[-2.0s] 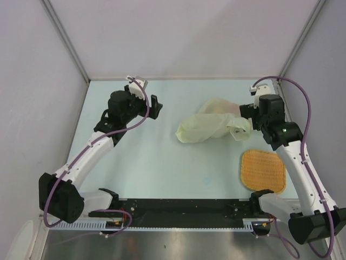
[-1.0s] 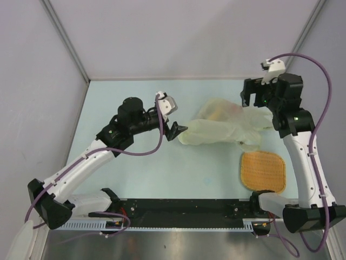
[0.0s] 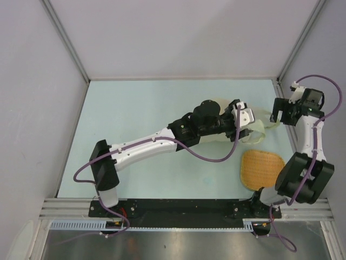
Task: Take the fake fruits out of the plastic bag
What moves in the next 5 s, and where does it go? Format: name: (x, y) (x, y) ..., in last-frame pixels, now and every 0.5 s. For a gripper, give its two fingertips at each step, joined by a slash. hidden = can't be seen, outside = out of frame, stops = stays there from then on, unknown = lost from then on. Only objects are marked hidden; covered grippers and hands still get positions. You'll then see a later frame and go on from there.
pale green plastic bag: (227, 123) (219, 125) (185, 97) (165, 96) (156, 98) (157, 100) (157, 100) (158, 100) stops
red dragon fruit: hidden hidden (210, 103) (177, 98) (161, 97) (163, 100) stops
robot's left gripper: (247, 113)/(253, 130) (231, 109)/(231, 109) (150, 63)/(150, 63) (125, 53)/(125, 53) (129, 110)/(135, 114) (131, 110)/(142, 119) (144, 130)/(155, 136) (129, 127)/(141, 126) (126, 123)/(141, 125) (140, 127)/(140, 127) (131, 101)/(149, 103)
robot's right gripper: (272, 118)/(291, 121) (265, 114)/(267, 114) (204, 61)/(204, 61) (192, 49)/(192, 49) (185, 99)/(186, 98) (181, 94)/(191, 87) (182, 96)/(192, 90) (183, 98)/(193, 91) (184, 100)/(194, 94) (206, 99)/(220, 91) (271, 143)/(288, 144)

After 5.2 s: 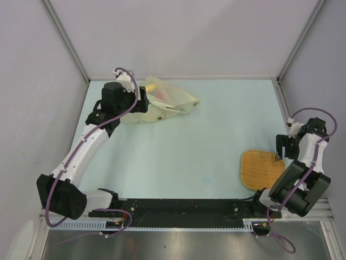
pale green plastic bag: (158, 101) (158, 101) (158, 101) (157, 100) (157, 100) (157, 100) (157, 100) (156, 99) (163, 86) (186, 84) (210, 100)
orange woven tray: (263, 171) (263, 171) (244, 172) (223, 165) (215, 162) (207, 164) (195, 167) stops
red dragon fruit: (162, 100) (162, 100) (162, 100) (162, 100) (162, 100) (162, 100) (162, 100) (163, 99) hidden hidden (231, 106)
yellow lemon: hidden hidden hidden hidden hidden hidden hidden hidden (170, 96) (187, 101) (212, 109)
robot's left gripper: (129, 99)/(148, 101) (132, 98)/(150, 100) (129, 97)/(148, 99) (110, 95)/(130, 97) (113, 93)/(133, 97) (114, 96)/(134, 99) (109, 103)/(129, 105) (112, 109)/(130, 109) (135, 80)/(135, 80) (170, 53)/(170, 53) (172, 101)/(172, 101)
robot's right gripper: (277, 159)/(295, 161) (273, 168)/(287, 171) (248, 160)/(257, 159) (203, 148)/(210, 144) (227, 140)/(239, 138) (219, 161)/(228, 159) (202, 143)/(211, 138) (195, 102)/(208, 95) (198, 51)/(198, 51) (257, 50)/(257, 50) (238, 98)/(254, 97)

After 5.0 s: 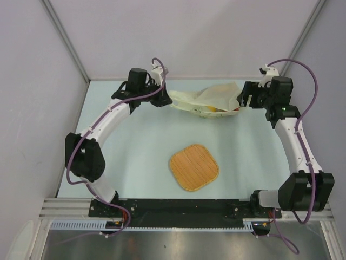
pale green plastic bag: (210, 100) (212, 101) (214, 102) (214, 102) (212, 103) (213, 104) (216, 101) (218, 100) (220, 100) stops
dark purple grapes: hidden hidden (205, 99) (205, 98) (207, 99) (206, 99) (207, 97) (208, 96) (209, 97) (209, 98) (213, 97)
robot's left gripper: (172, 102)/(172, 102) (177, 102)/(177, 102) (179, 98)/(179, 98) (180, 98)/(180, 98) (180, 103)/(180, 103) (181, 103)/(181, 103) (186, 103)/(186, 103) (188, 104)/(188, 104) (188, 104)/(188, 104) (189, 105)/(189, 105) (194, 99)/(194, 99)
robot's right gripper: (238, 98)/(254, 97) (214, 87)/(226, 80) (205, 99)/(206, 99) (217, 107)/(217, 107) (215, 119)/(215, 119) (220, 103)/(229, 100) (221, 103)/(237, 97) (222, 101)/(238, 96) (226, 100)/(236, 98) (229, 102)/(234, 101) (230, 100)/(236, 99)

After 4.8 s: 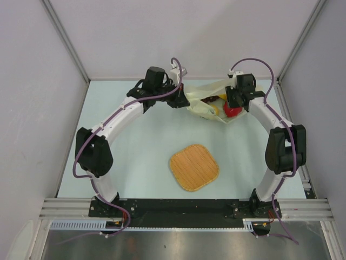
pale green plastic bag: (222, 101) (222, 99) (223, 100) (222, 105) (221, 105) (221, 105) (221, 108) (222, 108) (223, 106) (223, 107) (215, 111)
red dragon fruit: (232, 108) (236, 104) (235, 106) (231, 119) (229, 118) (229, 117) (229, 123) (226, 134) (220, 147) (209, 154) (198, 156)
yellow banana: (222, 97) (224, 94) (222, 97) (222, 105) (220, 103) (220, 103) (218, 105) hidden hidden (215, 110) hidden
yellow lemon: (214, 110) hidden hidden hidden hidden hidden (211, 113) hidden hidden (209, 114) (204, 116)
dark purple grapes: (210, 99) (215, 95) hidden (219, 100) (218, 99) (217, 98) hidden hidden hidden hidden hidden
robot's left gripper: (190, 104)/(190, 104) (200, 94)/(200, 94) (205, 100)/(205, 100) (204, 102)/(204, 102) (204, 100)/(204, 100) (201, 102)/(201, 102) (195, 107)/(195, 107) (191, 108)/(191, 108) (194, 106)/(194, 106) (187, 115)/(187, 115) (178, 122)/(178, 122)
robot's right gripper: (228, 105)/(234, 104) (234, 95)/(241, 95) (227, 100)/(241, 102) (225, 105)/(231, 105) (228, 104)/(232, 103) (226, 101)/(233, 100) (226, 107)/(227, 107) (226, 108)/(226, 108) (203, 124)/(203, 124) (184, 147)/(184, 147) (174, 154)/(174, 154)

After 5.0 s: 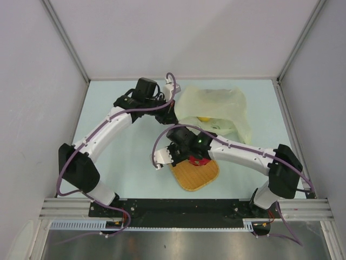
red dragon fruit: (198, 156) (191, 158) (187, 158) stops
robot's left gripper: (178, 122)/(178, 122) (179, 120)/(179, 120) (179, 120)/(179, 120) (179, 121)/(179, 121) (183, 109)/(183, 109) (184, 112)/(184, 112) (180, 114)/(180, 114) (177, 119)/(177, 119) (185, 108)/(185, 108) (185, 108)/(185, 108) (188, 109)/(188, 109)
robot's right gripper: (174, 154)/(174, 154) (166, 159)/(166, 159) (163, 161)/(162, 160) (163, 165)/(156, 153) (165, 157)/(163, 136) (201, 116)/(204, 112) (210, 109)/(210, 109) (210, 103)/(211, 103) (212, 104)/(214, 101) (209, 107)/(211, 104) (209, 111)/(213, 105)

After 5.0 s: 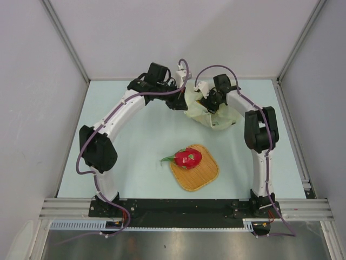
pale green plastic bag: (213, 107) (212, 107) (214, 108) (216, 108) (217, 108) (217, 106) (214, 112) (212, 114) (210, 116) stops
yellow banana: (207, 106) (208, 107) (212, 110) (214, 111) (215, 116) (200, 142) (187, 173) (192, 181) stops
robot's left gripper: (188, 109)/(188, 109) (187, 109)/(187, 109) (187, 110)/(187, 110) (187, 107)/(187, 107) (187, 107)/(187, 107) (186, 110)/(186, 110) (177, 120)/(177, 120) (174, 123)/(174, 123) (172, 127)/(172, 127) stops
robot's right gripper: (209, 111)/(213, 105) (209, 113)/(211, 108) (211, 115)/(214, 110) (213, 117)/(217, 113) (217, 121)/(220, 116) (203, 154)/(204, 146) (190, 189)/(191, 182) (185, 186)/(188, 180) (186, 186)/(190, 179) (185, 189)/(190, 177) (189, 194)/(193, 178)

